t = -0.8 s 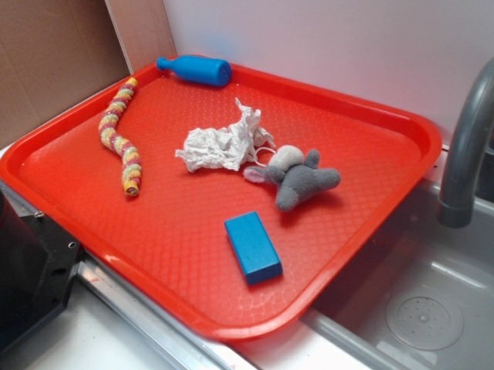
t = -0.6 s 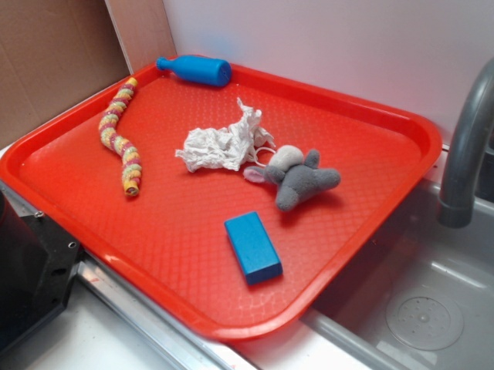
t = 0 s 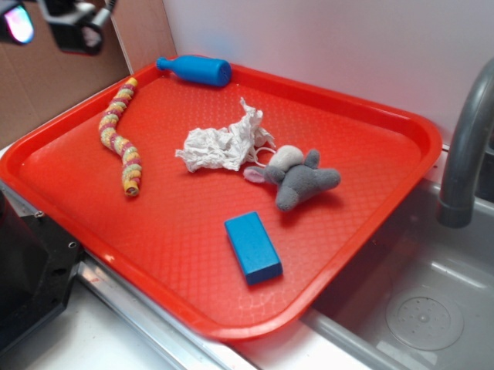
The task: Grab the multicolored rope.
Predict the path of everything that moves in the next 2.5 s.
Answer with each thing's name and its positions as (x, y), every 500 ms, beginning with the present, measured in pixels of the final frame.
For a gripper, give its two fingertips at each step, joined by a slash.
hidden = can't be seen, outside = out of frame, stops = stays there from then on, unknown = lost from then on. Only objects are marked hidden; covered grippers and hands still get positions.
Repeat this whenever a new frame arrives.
multicolored rope: (116, 137) (116, 137) (116, 138) (117, 138) (92, 144) (87, 81)
robot's right gripper: (28, 44)/(84, 54) (76, 80)/(134, 71) (87, 130)/(141, 121) (86, 152)/(138, 145) (87, 153)/(115, 150) (90, 64)/(110, 69)

